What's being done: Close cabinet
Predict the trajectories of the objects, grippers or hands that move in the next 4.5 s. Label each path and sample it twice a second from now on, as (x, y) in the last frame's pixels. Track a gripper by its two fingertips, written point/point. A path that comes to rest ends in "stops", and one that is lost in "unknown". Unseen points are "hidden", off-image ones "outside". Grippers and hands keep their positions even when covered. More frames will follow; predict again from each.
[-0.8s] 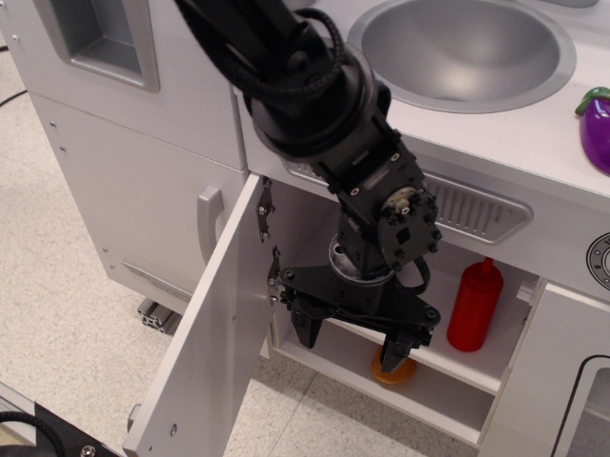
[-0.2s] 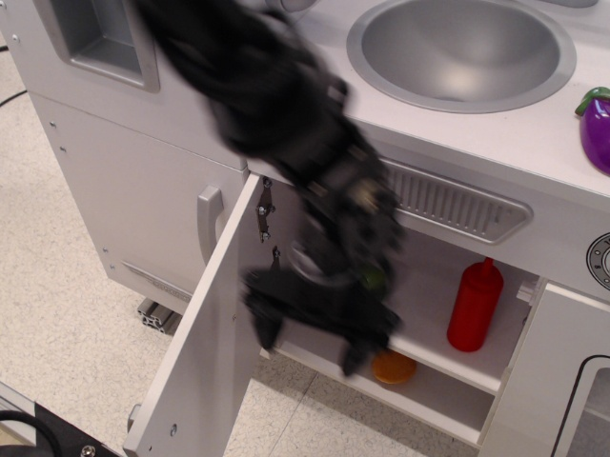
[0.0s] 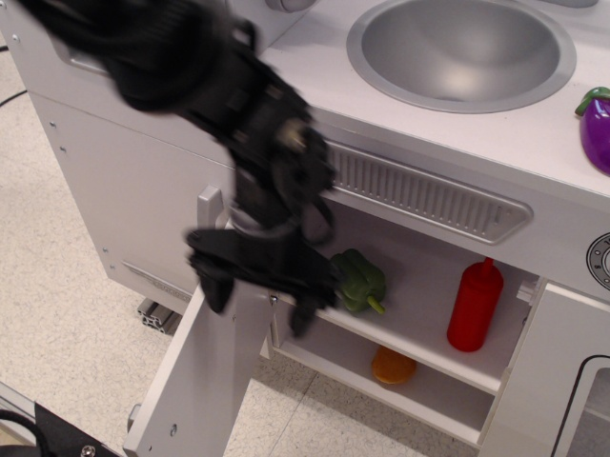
white cabinet door with gray handle: (210, 368) (210, 368) (240, 376) (307, 365) (356, 334) (359, 332) (359, 332) (364, 328) (378, 304) (384, 293)
black robot gripper: (217, 311)/(298, 336) (177, 288)/(255, 311) (207, 310)/(286, 324) (282, 333)/(365, 341) (365, 336)/(454, 347) (324, 324)/(417, 337) (304, 355)/(388, 362) (297, 379)/(373, 379) (343, 371)/(414, 364) (363, 370)/(432, 359)

